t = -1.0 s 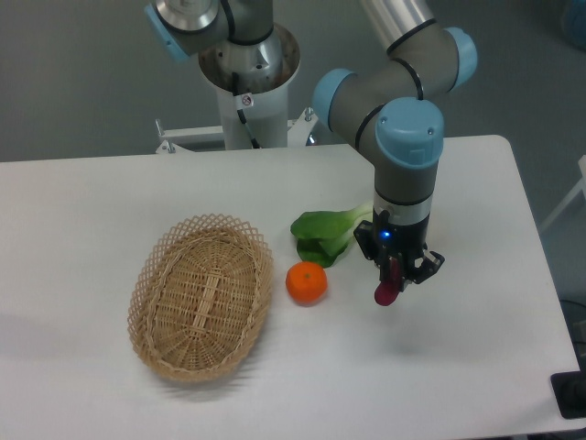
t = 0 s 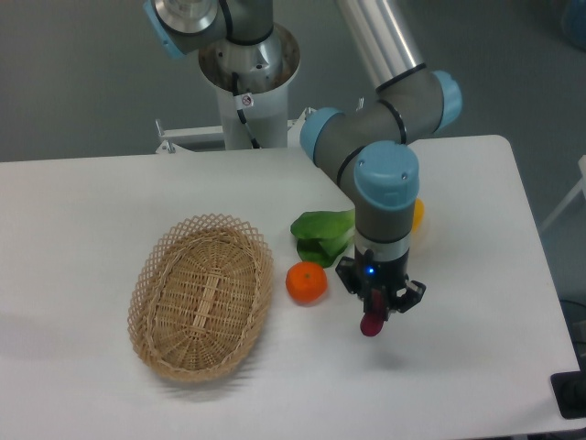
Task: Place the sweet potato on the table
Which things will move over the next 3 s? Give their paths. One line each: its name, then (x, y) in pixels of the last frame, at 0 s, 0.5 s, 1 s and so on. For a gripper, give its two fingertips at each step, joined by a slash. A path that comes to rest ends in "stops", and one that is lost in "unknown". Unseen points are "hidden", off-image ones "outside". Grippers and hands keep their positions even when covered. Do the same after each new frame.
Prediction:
purple sweet potato: (375, 307) (357, 337) (349, 348) (345, 352) stops
gripper: (386, 316)/(370, 310) (365, 348)/(349, 344) (358, 356)/(342, 351) (374, 357)/(326, 342) (382, 348)/(330, 334) (459, 289)/(405, 276) (482, 209)/(433, 183)

